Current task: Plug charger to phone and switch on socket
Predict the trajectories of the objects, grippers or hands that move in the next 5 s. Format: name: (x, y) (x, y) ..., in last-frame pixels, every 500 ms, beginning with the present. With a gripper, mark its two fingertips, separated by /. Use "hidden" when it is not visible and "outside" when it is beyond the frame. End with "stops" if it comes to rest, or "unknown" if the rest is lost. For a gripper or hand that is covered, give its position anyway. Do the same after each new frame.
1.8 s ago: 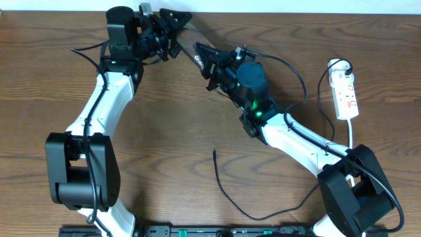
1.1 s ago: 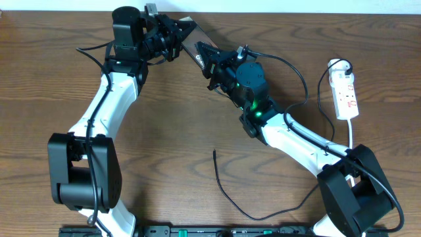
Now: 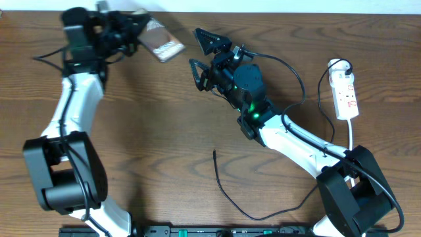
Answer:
Galaxy smartphone: (155, 36) (126, 51) (124, 57) stops
black charger cable: (312, 191) (312, 191) (312, 191) (312, 191) (312, 191) (312, 191) (312, 191) (312, 191) (310, 189) (296, 182) (275, 169)
robot's left gripper: (147, 18)/(147, 16) (126, 29)/(126, 29) (130, 35)/(130, 35) stops
robot's right gripper: (197, 33)/(192, 59) (185, 48)/(198, 60) (187, 98)/(213, 102) (185, 151)/(216, 145) (202, 155)/(230, 155) (203, 160)/(228, 161) (206, 161)/(224, 162) (210, 163)/(221, 164) (215, 162)/(215, 162) (174, 147)/(174, 147) (162, 124)/(162, 124)

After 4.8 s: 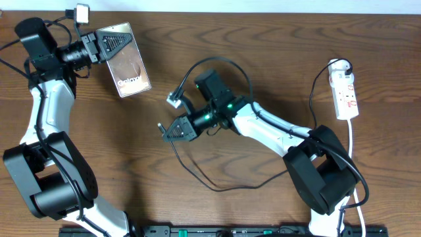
Galaxy smartphone: (124, 60) (128, 56) (131, 46) (131, 46) (131, 46) (131, 47) (140, 48) (142, 49) stops
black charger cable: (279, 174) (270, 161) (266, 158) (263, 156) stops
robot's left gripper: (131, 38)/(131, 38) (133, 33)/(133, 33) (134, 23)/(134, 23) (134, 23)/(134, 23) (134, 23)/(134, 23) (135, 24)/(135, 24) (147, 25)/(147, 25) (147, 26)/(147, 26) stops
robot's right gripper: (164, 137)/(164, 137) (160, 106)/(160, 106) (157, 102)/(157, 102) stops

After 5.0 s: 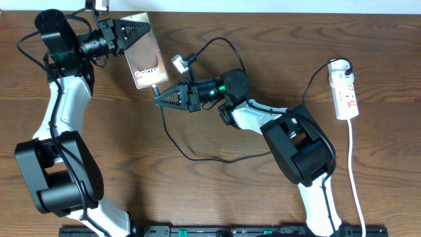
Galaxy smartphone: (143, 50) (143, 50) (144, 50) (146, 50) (147, 50) (146, 51) (142, 51) (136, 51) (129, 51) (131, 55) (145, 76)
black charger cable: (262, 155) (262, 154) (262, 154) (263, 153) (263, 153) (263, 153) (262, 152) (259, 151) (257, 149) (257, 151) (259, 163)
robot's left gripper: (150, 28)/(150, 28) (150, 28)/(150, 27) (150, 27)/(150, 27) (152, 28)/(152, 28) (154, 28)/(154, 28) (154, 29)/(154, 29) (149, 29)/(149, 29) (134, 28)/(134, 28) (134, 28)/(134, 28) (135, 31)/(135, 31) (149, 59)/(149, 59)
robot's right gripper: (157, 101)/(157, 101) (157, 100)/(157, 100) (157, 99)/(157, 99) (158, 99)/(158, 99) (159, 98)/(159, 98) (159, 92)/(158, 91) (162, 88)/(159, 82) (173, 77)/(176, 80) (187, 85)/(195, 91) (205, 82)/(228, 86) (228, 78)/(257, 82)

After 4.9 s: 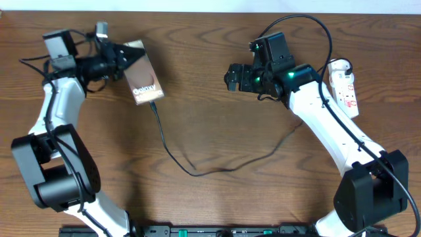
Galaxy smartphone: (141, 72) (157, 91) (170, 101) (174, 107) (175, 109) (176, 112) (176, 113) (176, 115) (175, 117) (174, 117) (171, 119)
black charger cable: (258, 159) (262, 174) (266, 181) (268, 184) (269, 185) (269, 185) (269, 185) (269, 186) stops
robot's left gripper: (145, 54)/(145, 53) (160, 74)/(161, 74) (173, 86)/(173, 85) (181, 93)/(181, 92) (181, 98)/(181, 97) (179, 99)/(180, 99) (180, 100)/(181, 100) (180, 102)/(181, 102) (179, 103)/(183, 101) (178, 104)/(184, 100) (175, 106)/(186, 99)

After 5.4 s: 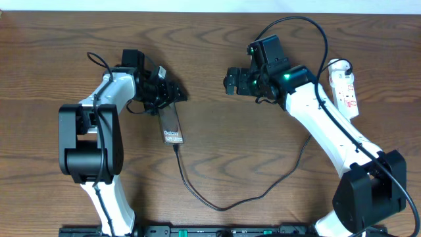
robot's left gripper: (171, 108)/(186, 99) (167, 109)/(185, 99) (162, 111)/(182, 101) (161, 111)/(180, 101) (155, 109)/(175, 100) (154, 75)/(175, 69) (158, 69)/(179, 65) (159, 71)/(180, 69) stops
robot's right gripper: (226, 82)/(255, 85) (226, 82)/(255, 85) (226, 82)/(255, 85) (226, 82)/(255, 85) (226, 81)/(255, 85) (227, 81)/(257, 84) (261, 55)/(287, 66) (344, 55)/(362, 76) (365, 87)/(394, 103) (350, 93)/(375, 104) (342, 77)/(366, 83)

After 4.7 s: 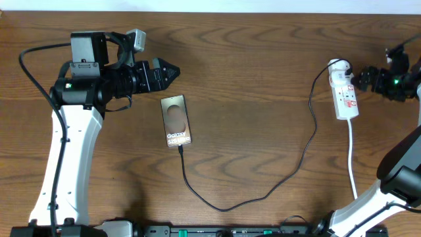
robot's right gripper: (353, 79)/(379, 86) (333, 81)/(357, 87) (331, 81)/(354, 86) (329, 77)/(351, 83) (328, 78)/(349, 86) (326, 78)/(348, 87) (326, 78)/(348, 87) (327, 76)/(350, 84) stops

